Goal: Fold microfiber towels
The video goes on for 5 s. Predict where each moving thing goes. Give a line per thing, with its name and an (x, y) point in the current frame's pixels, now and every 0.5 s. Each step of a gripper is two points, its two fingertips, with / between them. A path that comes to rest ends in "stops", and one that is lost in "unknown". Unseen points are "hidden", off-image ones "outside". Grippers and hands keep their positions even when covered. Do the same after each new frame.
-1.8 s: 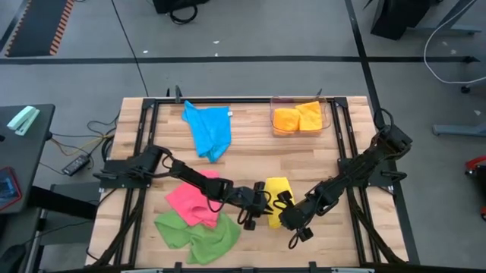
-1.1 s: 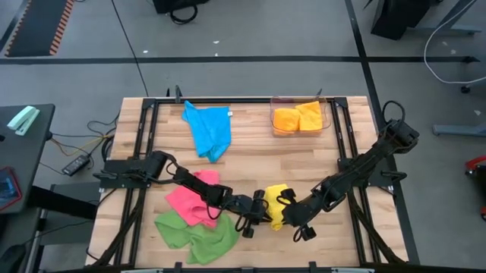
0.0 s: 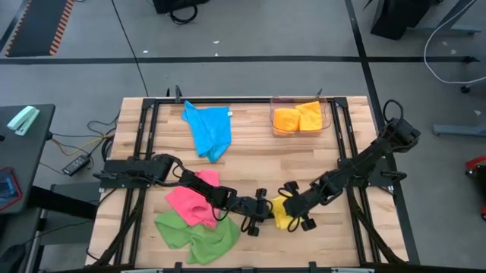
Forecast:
yellow microfiber towel: (285, 212) (284, 210) (283, 209) (283, 208) (283, 209) (282, 210) (279, 212) (278, 214) (277, 216) stops
robot's left gripper: (274, 218)/(274, 219) (273, 218)/(273, 218) (273, 218)/(273, 218) (268, 217)/(267, 218) (281, 214)/(281, 215) (277, 208)/(276, 209) (274, 211)/(274, 212) (271, 217)/(271, 217) (268, 221)/(268, 222) (263, 224)/(263, 224) (261, 221)/(261, 223)
robot's right gripper: (287, 214)/(286, 212) (284, 205)/(283, 203) (281, 201)/(280, 199) (283, 202)/(280, 195) (282, 203)/(278, 194) (281, 203)/(277, 193) (282, 221)/(278, 211) (281, 223)/(277, 211) (274, 224)/(271, 212) stops

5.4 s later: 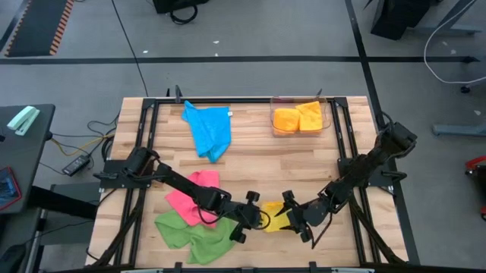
robot's left gripper: (262, 221)/(262, 224) (265, 212)/(259, 222) (265, 216)/(258, 222) (267, 216)/(259, 220) (271, 216)/(264, 221) (267, 216)/(264, 219) (265, 218)/(265, 218) (265, 216)/(264, 216) stops
robot's right gripper: (279, 228)/(274, 216) (280, 227)/(275, 215) (280, 227)/(276, 215) (280, 227)/(277, 214) (279, 227)/(276, 215) (280, 232)/(275, 220) (284, 231)/(278, 219) (286, 226)/(277, 211) (281, 216)/(273, 206) (277, 210)/(271, 203) (276, 206)/(275, 204)

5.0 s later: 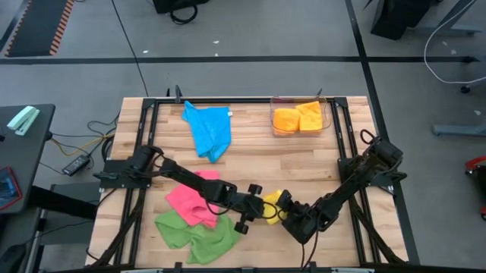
yellow microfiber towel: (275, 207) (281, 178) (287, 150) (291, 126) (288, 122) (285, 118) (284, 112) (284, 112) (284, 116) stops
robot's right gripper: (277, 205)/(276, 203) (284, 191)/(283, 189) (292, 163)/(292, 161) (299, 125)/(299, 123) (292, 106)/(292, 104) (290, 112)/(290, 110) (289, 113)/(289, 112) (288, 114)/(288, 112) (288, 120)/(288, 117) (289, 127)/(287, 119) (291, 128)/(289, 119)

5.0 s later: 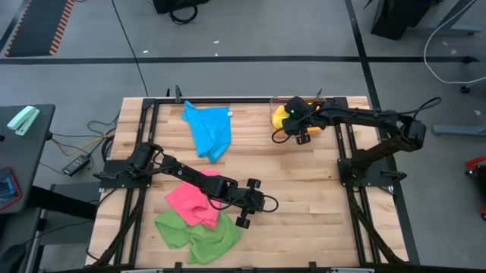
yellow microfiber towel: (284, 118) (284, 117) (285, 114) (286, 106) (285, 99) (285, 111) (285, 115) (286, 118) stops
robot's right gripper: (291, 127)/(289, 118) (293, 127)/(292, 120) (290, 125)/(289, 120) (293, 106)/(293, 105) (291, 104)/(291, 104) (291, 117)/(291, 112) (290, 128)/(290, 119) (290, 133)/(291, 121) (290, 135)/(291, 122) (291, 134)/(293, 118) (293, 134)/(295, 119)

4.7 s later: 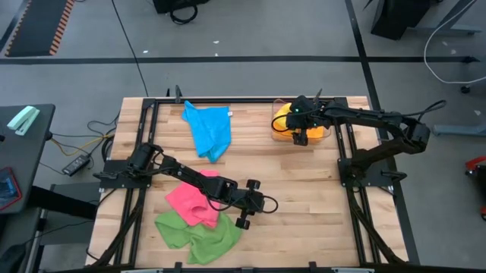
robot's right gripper: (292, 134)/(294, 118) (293, 132)/(295, 117) (294, 135)/(296, 120) (296, 134)/(299, 118) (284, 126)/(288, 111) (285, 126)/(290, 114) (288, 122)/(295, 109) (290, 127)/(298, 115) (288, 125)/(295, 113) (280, 116)/(287, 104) (277, 114)/(285, 103)

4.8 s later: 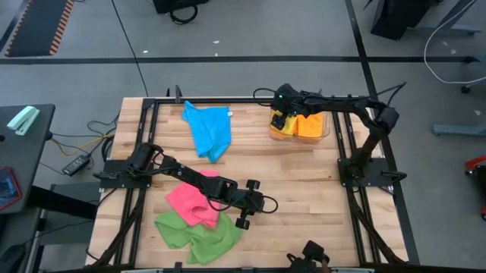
robot's left gripper: (261, 208)/(261, 209) (261, 208)/(261, 209) (261, 208)/(261, 209) (261, 208)/(261, 209) (261, 209)/(261, 209) (261, 209)/(261, 209) (261, 208)/(261, 209) (251, 205)/(250, 206) (241, 204)/(241, 206) (231, 208)/(231, 208) (211, 227)/(212, 229)
robot's right gripper: (275, 117)/(282, 106) (281, 106)/(289, 94) (282, 119)/(290, 109) (283, 120)/(291, 112) (291, 111)/(300, 101) (295, 111)/(304, 100) (285, 111)/(292, 99) (274, 141)/(277, 128) (269, 172)/(269, 156) (271, 193)/(270, 177) (271, 193)/(270, 176)

